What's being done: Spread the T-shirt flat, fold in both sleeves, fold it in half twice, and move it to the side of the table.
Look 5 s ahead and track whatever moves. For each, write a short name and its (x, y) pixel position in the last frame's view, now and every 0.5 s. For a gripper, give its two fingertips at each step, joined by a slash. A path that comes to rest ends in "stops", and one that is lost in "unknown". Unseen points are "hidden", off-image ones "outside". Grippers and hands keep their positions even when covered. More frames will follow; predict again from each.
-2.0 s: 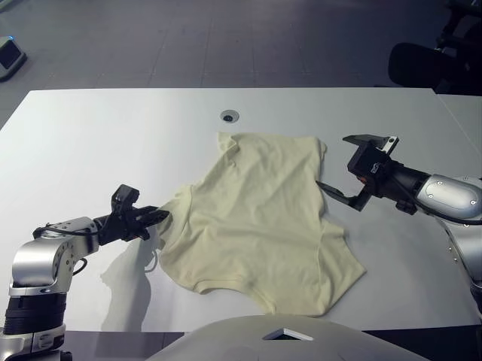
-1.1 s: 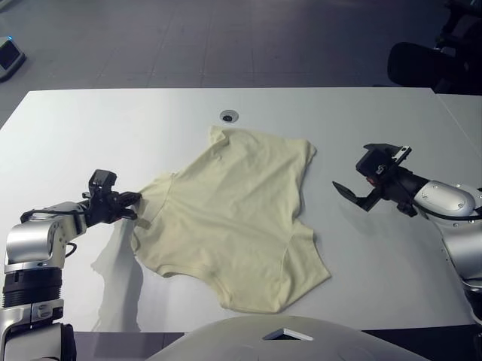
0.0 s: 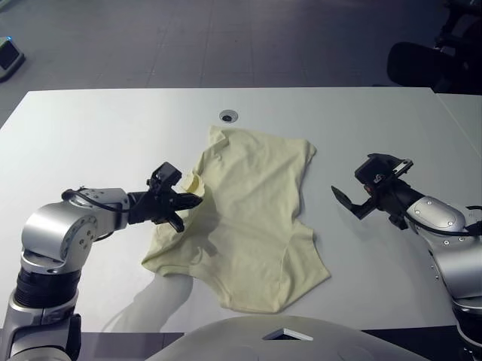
pale yellow T-shirt: (239, 222) (241, 223) (241, 223) (244, 222) (262, 221) (279, 220) (276, 220) (272, 218) stops
left gripper: (201, 198)/(203, 200) (173, 143)/(182, 144) (153, 157)/(179, 154) (154, 158)/(183, 155) (154, 159)/(185, 157) (155, 161)/(186, 159) (157, 169)/(187, 167) (173, 153)/(203, 155) (180, 128)/(210, 138) (186, 126)/(216, 141) (190, 124)/(216, 149)
right gripper: (367, 156)/(331, 186) (349, 213)/(316, 221) (323, 259)/(302, 267) (324, 265)/(314, 270) (352, 245)/(347, 249) (381, 226)/(380, 228) (340, 214)/(338, 217) (317, 208)/(310, 216) (309, 201)/(297, 222) (310, 188)/(296, 222) (310, 198)/(302, 240)

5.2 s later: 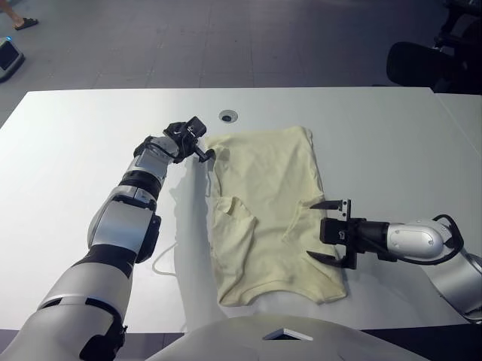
pale yellow T-shirt: (270, 217) (261, 212) (261, 212) (261, 212) (260, 213) (260, 214) (260, 214) (261, 216) (262, 224) (262, 228) (262, 217)
left gripper: (191, 123)/(214, 153) (199, 112)/(202, 150) (183, 132)/(190, 170) (172, 170)/(185, 210) (214, 252)/(216, 297) (219, 261)/(216, 294) (219, 273)/(218, 288) (218, 281)/(217, 284) (216, 290)/(214, 293) (215, 286)/(213, 288) (215, 240)/(214, 243)
right gripper: (310, 208)/(306, 251) (313, 217)/(315, 262) (326, 205)/(324, 250) (342, 201)/(339, 245) (341, 225)/(351, 264) (316, 239)/(327, 274) (315, 251)/(323, 268) (313, 264)/(319, 268) (315, 278)/(319, 281) (321, 272)/(323, 277) (320, 232)/(321, 239)

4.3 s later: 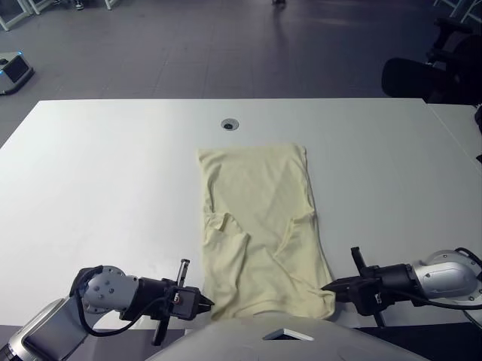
pale yellow T-shirt: (262, 232) (262, 221) (261, 210) (261, 198) (260, 189) (259, 184) (261, 180) (261, 181) (261, 181) (243, 194) (235, 195)
left gripper: (215, 304)/(213, 306) (215, 258)/(214, 261) (215, 213)/(214, 216) (216, 172)/(216, 176) (217, 145)/(217, 148) (218, 141)/(217, 143) (207, 142)/(210, 145) (194, 124)/(210, 139) (196, 153)/(213, 187) (198, 131)/(204, 168) (175, 98)/(191, 137)
right gripper: (321, 288)/(324, 292) (320, 248)/(322, 254) (320, 208)/(320, 217) (314, 172)/(314, 181) (306, 153)/(306, 160) (299, 152)/(299, 158) (304, 147)/(298, 152) (315, 125)/(299, 141) (305, 122)/(296, 155) (276, 171)/(286, 208) (272, 119)/(261, 159)

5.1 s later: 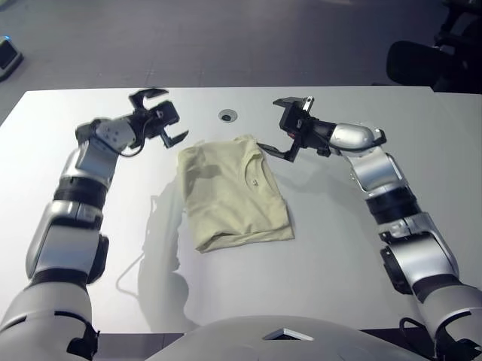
pale yellow T-shirt: (233, 195) (236, 195) (238, 194) (243, 193) (249, 192) (249, 192) (249, 192) (249, 192) (249, 192) (253, 212) (256, 233)
left gripper: (169, 91)/(189, 131) (178, 110)/(199, 146) (187, 129)/(209, 162) (192, 129)/(215, 162) (191, 123)/(213, 161) (197, 199)/(202, 241) (202, 219)/(203, 250) (208, 224)/(208, 242) (213, 229)/(212, 233) (208, 251)/(208, 256) (202, 273)/(204, 279)
right gripper: (273, 102)/(256, 144) (293, 101)/(271, 137) (314, 99)/(285, 130) (327, 103)/(293, 134) (323, 131)/(293, 170) (302, 219)/(299, 266) (294, 235)/(296, 272) (290, 233)/(292, 254) (286, 231)/(288, 237) (299, 247)/(299, 254) (312, 262)/(311, 271)

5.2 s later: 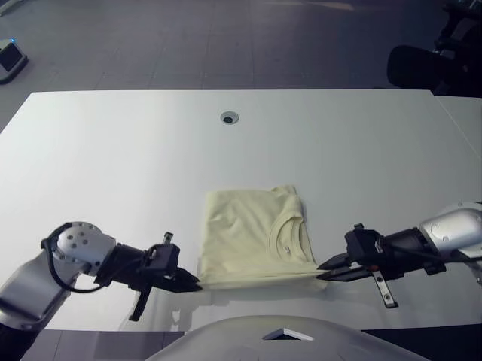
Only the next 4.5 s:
pale yellow T-shirt: (258, 241) (261, 225) (260, 219) (259, 215) (258, 212) (260, 210) (261, 209) (303, 193) (371, 168) (375, 169)
left gripper: (200, 281)/(203, 288) (210, 217)/(214, 223) (214, 187)/(219, 198) (216, 166)/(224, 182) (214, 142)/(225, 163) (205, 114)/(223, 139) (196, 85)/(220, 114) (180, 86)/(217, 105) (160, 105)/(214, 107) (150, 130)/(203, 128)
right gripper: (317, 269)/(316, 278) (313, 211)/(309, 220) (299, 181)/(294, 193) (283, 158)/(277, 174) (271, 150)/(266, 171) (266, 165)/(263, 193) (261, 181)/(261, 215) (313, 180)/(296, 202) (403, 167)/(355, 165) (365, 150)/(318, 149)

